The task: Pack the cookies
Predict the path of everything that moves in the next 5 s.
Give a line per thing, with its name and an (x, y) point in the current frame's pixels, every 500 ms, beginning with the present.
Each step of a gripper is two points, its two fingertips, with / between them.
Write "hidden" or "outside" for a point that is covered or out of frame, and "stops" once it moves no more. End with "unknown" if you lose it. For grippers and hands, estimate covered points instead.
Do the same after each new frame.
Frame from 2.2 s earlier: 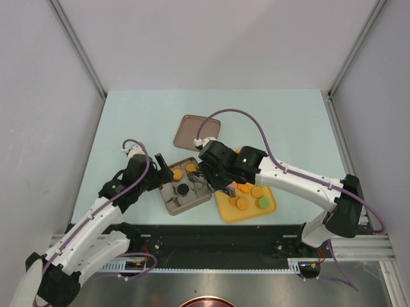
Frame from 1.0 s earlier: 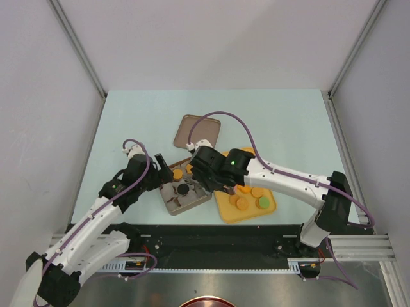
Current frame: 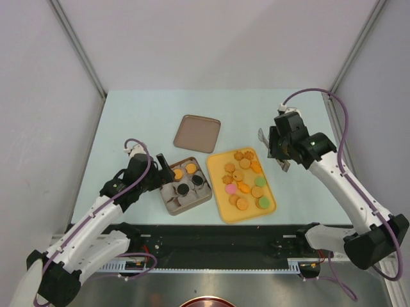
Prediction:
metal tongs: (274, 150) (285, 149) (287, 153) stops
brown tin lid: (197, 133) (197, 133) (197, 133) (197, 133) (197, 133) (197, 133) (197, 133) (198, 133) (203, 134) (208, 119) (213, 117)
robot's left gripper: (153, 182)/(173, 173) (158, 179)/(177, 172) (159, 179)/(178, 171) (158, 179)/(177, 171) (157, 178)/(176, 170) (151, 176)/(172, 168) (148, 178)/(169, 171) (148, 180)/(169, 172) (148, 180)/(169, 172) (148, 177)/(168, 169) (146, 157)/(166, 147)
robot's right gripper: (270, 152)/(281, 152) (286, 148)/(294, 150) (282, 157)/(291, 159) (279, 154)/(296, 159) (251, 136)/(268, 137) (222, 132)/(233, 132) (214, 131)/(223, 131) (218, 135)/(223, 135) (227, 134)/(227, 134) (231, 122)/(231, 122) (239, 105)/(239, 105)

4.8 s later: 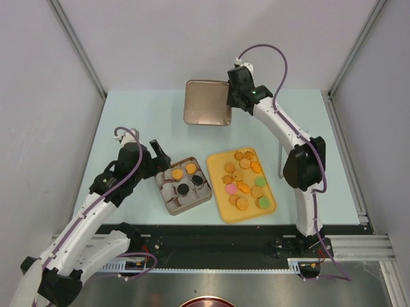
brown tin lid: (208, 103) (216, 129) (214, 138) (209, 143) (203, 143) (197, 142) (191, 139) (188, 138) (188, 140) (193, 143) (197, 146)
robot's left gripper: (148, 167)/(168, 158) (155, 147)/(170, 136) (168, 140)/(182, 134) (170, 135)/(182, 134) (184, 138)/(191, 138) (188, 137)/(189, 137) (183, 127)/(185, 127) (189, 126)/(192, 128) (205, 140)/(207, 142) (215, 147)/(215, 148) (211, 147)/(212, 148)
robot's right gripper: (232, 102)/(232, 102) (242, 129)/(242, 129) (241, 130)/(241, 130) (236, 135)/(236, 135) (222, 139)/(222, 139) (220, 140)/(224, 139) (237, 119)/(259, 121) (239, 124)/(259, 129) (230, 128)/(246, 133) (225, 129)/(234, 132) (215, 136)/(220, 137)

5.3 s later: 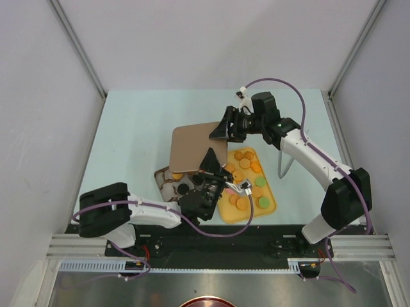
brown tin lid: (199, 147) (202, 146) (209, 137) (217, 124) (218, 128) (217, 133) (206, 150) (206, 163) (202, 166) (203, 169) (204, 170)
robot's left gripper: (212, 148)/(213, 149) (211, 149)/(212, 150) (207, 140)/(215, 152) (157, 141)/(181, 147) (135, 126)/(156, 121) (149, 155)/(164, 148) (151, 175)/(155, 171) (157, 187)/(157, 187) (158, 189)/(158, 189) (160, 185)/(160, 185) (161, 183)/(161, 183)
robot's right gripper: (210, 137)/(218, 139) (209, 135)/(210, 136) (222, 125)/(223, 126) (230, 105)/(231, 106) (228, 114)/(229, 114) (223, 117)/(224, 118) (210, 138)/(210, 138) (210, 151)/(210, 152) (207, 150)/(207, 151) (209, 155)/(209, 156) (211, 158)/(211, 159)

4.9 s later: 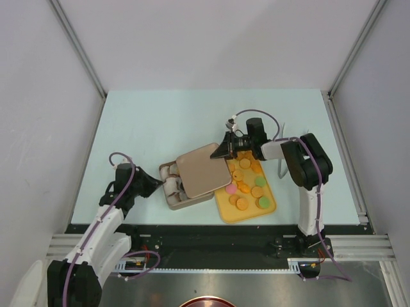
brown tin lid: (204, 170) (203, 171) (204, 172) (204, 172) (199, 174) (192, 175) stops
robot's right gripper: (211, 158)/(211, 158) (211, 160)/(211, 160) (212, 161)/(213, 162) (213, 162)/(213, 162) (207, 164)/(208, 165) (209, 165)/(213, 168) (224, 163)/(231, 165) (222, 151)/(223, 151) (219, 157)/(220, 157) (215, 159)/(217, 159) (216, 159)/(217, 159)

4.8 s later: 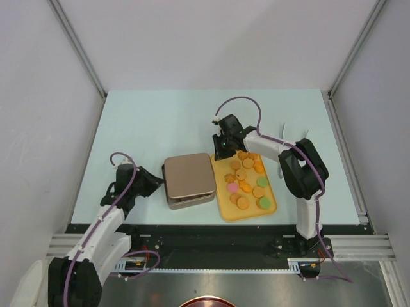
brown tin lid: (190, 176) (190, 176) (191, 175) (191, 175) (189, 176) (188, 178) (188, 178) (188, 178) (188, 183) (187, 185) (187, 187)
square cookie tin: (188, 183) (188, 183) (188, 183) (188, 183) (188, 183) (188, 183) (188, 183) (188, 183) (188, 187) (187, 190) (186, 191)
robot's left gripper: (160, 183)/(162, 181) (160, 184)/(164, 180) (158, 183)/(162, 179) (155, 187)/(156, 186) (160, 192)/(160, 192) (161, 190)/(161, 190) (161, 191)/(161, 191) (161, 192)/(161, 192) (163, 191)/(163, 191) (163, 191)/(163, 191) (158, 190)/(160, 188)
robot's right gripper: (216, 159)/(217, 159) (216, 159)/(218, 159) (216, 159)/(218, 159) (216, 158)/(218, 158) (208, 157)/(210, 157) (208, 162)/(210, 161) (216, 141)/(218, 140) (194, 135)/(196, 135) (197, 156)/(199, 155) (198, 164)/(200, 163) (224, 123)/(233, 123)

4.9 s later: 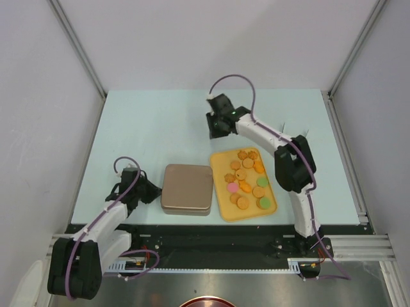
robot's left gripper: (160, 192)/(161, 190) (144, 187)/(156, 171) (148, 178)/(162, 166) (161, 179)/(174, 170) (164, 184)/(176, 177) (166, 186)/(173, 181) (166, 185)/(172, 180) (166, 188)/(176, 181) (166, 187)/(174, 181) (166, 181)/(173, 176) (163, 187)/(173, 179)
robot's right gripper: (211, 137)/(216, 136) (224, 132)/(243, 136) (214, 163)/(232, 164) (203, 184)/(218, 184) (199, 188)/(214, 188) (199, 190)/(212, 191) (199, 190)/(212, 191) (198, 191)/(211, 191) (198, 191)/(211, 192) (199, 187)/(210, 189) (197, 189)/(208, 189)

